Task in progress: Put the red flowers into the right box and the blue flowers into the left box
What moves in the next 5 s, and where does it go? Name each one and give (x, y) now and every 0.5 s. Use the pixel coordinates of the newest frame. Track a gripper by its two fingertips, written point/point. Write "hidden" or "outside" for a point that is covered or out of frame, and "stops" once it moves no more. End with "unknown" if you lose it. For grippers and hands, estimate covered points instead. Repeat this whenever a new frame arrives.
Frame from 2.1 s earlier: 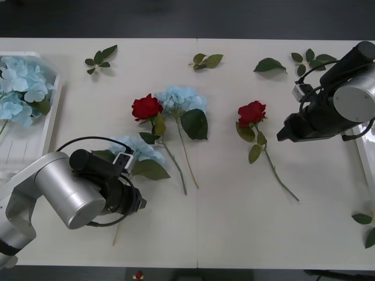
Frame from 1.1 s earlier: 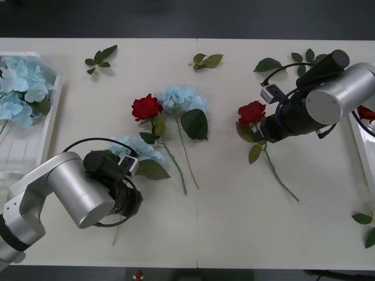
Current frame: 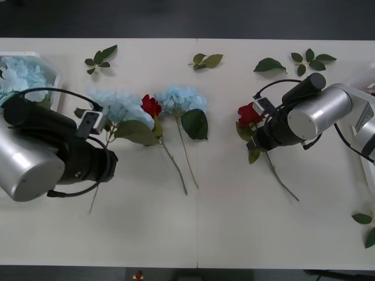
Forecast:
blue hydrangea: (118, 128) (39, 88) (6, 57) (8, 73) (9, 87) (5, 91) stops
red rose: (258, 136) (258, 135) (260, 136) (269, 131) (331, 100) (373, 79) hidden hidden hidden hidden hidden
robot's left gripper: (105, 166)/(105, 166) (33, 132)/(32, 132) outside outside outside outside outside (38, 120)/(8, 117) (109, 151)/(75, 160) (150, 153)/(114, 159) (174, 148)/(142, 154)
robot's right gripper: (249, 146)/(272, 136) (256, 143)/(266, 138) (261, 141)/(263, 140) (264, 140)/(264, 140) (343, 108)/(344, 108) outside outside outside outside outside (349, 103)/(372, 91)

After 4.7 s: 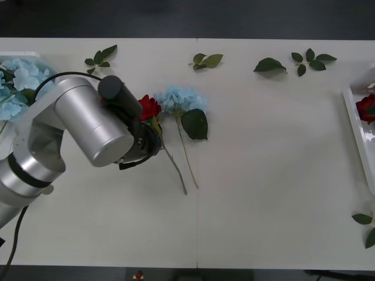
red rose: (152, 130) (152, 130) (152, 130) (156, 131) (161, 131) (133, 87) (128, 63) (155, 53) (195, 49) (204, 48) (204, 48)
robot's left gripper: (161, 146)/(127, 154) (176, 150)/(145, 155) (179, 151)/(153, 155) (173, 153)/(152, 156) (162, 153)/(161, 153) (135, 117)/(134, 117) (124, 102)/(124, 102) (151, 100)/(151, 99) (195, 98)/(195, 97) (200, 100)/(200, 100) (200, 100)/(200, 100)
robot's right gripper: (369, 111)/outside (337, 100)/(352, 88) (299, 107)/(304, 91) (282, 120)/(283, 99) (278, 121)/(279, 99) (275, 120)/(276, 99) (274, 127)/(275, 111) (262, 142)/(260, 131) (246, 147)/(244, 139) (210, 163)/(212, 156) (178, 166)/(186, 161)

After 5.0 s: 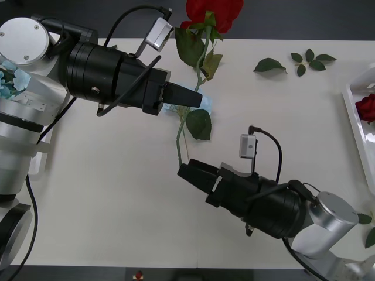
red rose: (204, 48) (204, 48) (205, 48) (206, 48) (214, 49) (234, 41) (294, 28) (349, 28) (369, 40) hidden hidden
robot's left gripper: (200, 100)/(200, 100) (200, 100)/(200, 100) (200, 100)/(200, 100) (201, 100)/(200, 99) (202, 103)/(199, 96) (202, 94)/(198, 88) (177, 97)/(156, 98) (180, 125)/(150, 128) (185, 131)/(154, 138) (190, 131)/(160, 138) (190, 141)/(160, 145)
robot's right gripper: (178, 166)/(186, 161) (158, 154)/(169, 152) (158, 151)/(161, 151) (159, 150)/(159, 150) (162, 146)/(163, 146) (183, 132)/(184, 132) (263, 112)/(264, 112) (353, 109)/(354, 109) outside outside outside

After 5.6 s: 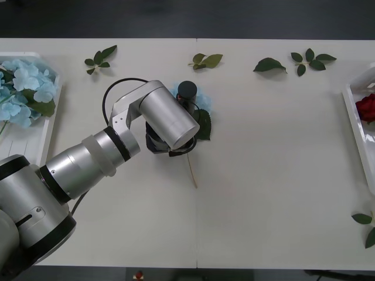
blue hydrangea with dark leaf: (187, 118) (186, 119) (182, 117) (173, 99) (122, 66) (44, 45) (2, 43) (4, 76) (6, 89) (8, 93) (8, 93)
robot's left gripper: (188, 143)/(158, 147) (185, 151)/(158, 152) (171, 148)/(169, 148) (173, 132)/(172, 132) (115, 107)/(115, 107) (18, 85)/(18, 85) outside outside outside outside outside
robot's right gripper: outside outside outside (354, 117)/(371, 94) (297, 114)/(304, 92) (281, 115)/(277, 84) (262, 123)/(258, 90) stops

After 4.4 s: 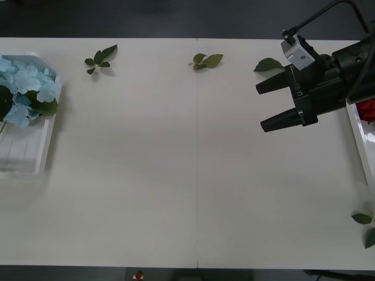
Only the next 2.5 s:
robot's left gripper: outside outside (14, 100)/(8, 78) (75, 126)/(83, 101) (101, 133)/(115, 104) (105, 128)/(117, 99)

